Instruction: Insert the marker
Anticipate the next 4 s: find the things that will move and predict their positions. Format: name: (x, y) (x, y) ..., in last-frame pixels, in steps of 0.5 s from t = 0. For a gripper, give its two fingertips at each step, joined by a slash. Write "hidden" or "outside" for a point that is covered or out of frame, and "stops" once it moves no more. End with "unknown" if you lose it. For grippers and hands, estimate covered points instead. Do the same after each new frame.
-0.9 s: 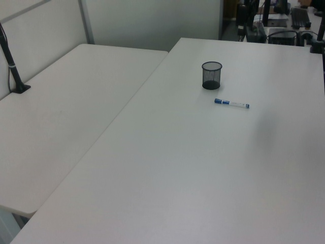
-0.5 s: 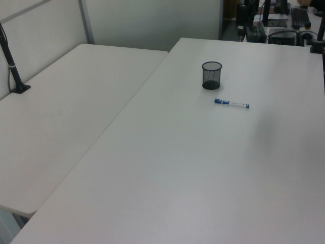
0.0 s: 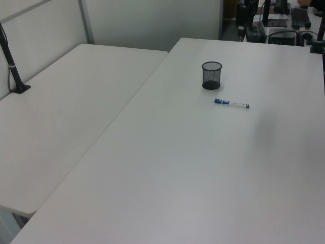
blue and white marker: (232, 104) (232, 104) (232, 104) (232, 102) (223, 61) (210, 39) (207, 55) (208, 68) (210, 72)
gripper: (249, 27)/(241, 35) (236, 50)/(232, 60) (224, 84)/(217, 94) (221, 101)/(219, 103) (213, 54)/(211, 56) (203, 29)/(201, 30) (199, 45)/(197, 46) (206, 51)/(199, 55) (210, 27)/(197, 30)

